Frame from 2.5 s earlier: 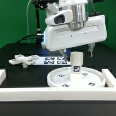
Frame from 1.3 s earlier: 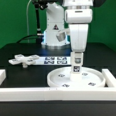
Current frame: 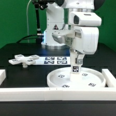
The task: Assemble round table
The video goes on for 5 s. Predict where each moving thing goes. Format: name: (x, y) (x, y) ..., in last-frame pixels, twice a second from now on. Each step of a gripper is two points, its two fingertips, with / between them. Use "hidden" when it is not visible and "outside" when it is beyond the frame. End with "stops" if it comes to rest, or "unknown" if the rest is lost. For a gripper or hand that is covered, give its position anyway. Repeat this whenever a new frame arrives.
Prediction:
white round tabletop: (76, 79) (76, 79) (76, 79) (76, 78) (76, 77) stops
gripper: (78, 63)/(73, 60) (76, 63)/(77, 60) (74, 63)/(79, 60) (71, 62)/(82, 61) (70, 61)/(82, 61) (70, 61)/(81, 62) (72, 60)/(80, 62) (74, 60)/(78, 62) (77, 60)/(74, 63) (80, 58)/(78, 63) (77, 59)/(82, 62)

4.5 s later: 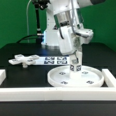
gripper: (80, 58)/(78, 63) (77, 59)/(82, 62) (73, 60)/(85, 61) (69, 61)/(86, 60) (68, 62)/(87, 59) (70, 62)/(88, 58) (71, 63)/(84, 59) (78, 63)/(83, 59) (80, 63)/(79, 59) (80, 64)/(74, 59) (78, 63)/(74, 60)

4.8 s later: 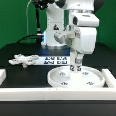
gripper: (79, 64)/(73, 60) (77, 63)/(74, 60) (74, 63)/(78, 60) (72, 62)/(80, 60) (70, 62)/(82, 61) (70, 61)/(82, 62) (71, 61)/(81, 62) (71, 60)/(86, 61) (67, 47)/(85, 46) (64, 45)/(81, 44) (51, 43)/(69, 41)

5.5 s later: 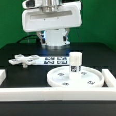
gripper: (45, 43)/(63, 41) (29, 47)/(46, 45) (27, 47)/(44, 45) (18, 50)/(34, 50) (17, 51)/(33, 50) (15, 56)/(31, 56) (16, 57)/(31, 57) (16, 58)/(31, 58) (17, 59)/(32, 59) (17, 60)/(32, 60) (19, 60)/(30, 60)

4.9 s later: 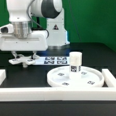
white cross-shaped table base: (24, 60) (25, 60) (34, 55) (55, 44) (64, 38) (72, 33) (73, 37) (75, 41) (75, 45) (75, 48) (75, 49)
gripper: (17, 60)/(32, 60) (20, 60)/(30, 60) (29, 55)/(39, 54) (52, 41)/(63, 41) (58, 38)/(70, 37) (64, 34)/(77, 33) (66, 35)/(79, 34) (68, 41)/(81, 40) (69, 45)/(82, 44) (68, 48)/(81, 47) (68, 49)/(81, 48)

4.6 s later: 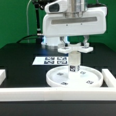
gripper: (68, 49)/(81, 48) (68, 49)/(81, 48) (68, 49)/(81, 48) (67, 49)/(80, 49) (72, 49)/(80, 50) (75, 48)/(77, 51) (77, 48)/(75, 52) (78, 44)/(77, 48) (78, 39)/(80, 41) (73, 41)/(87, 41) (71, 42)/(89, 40)

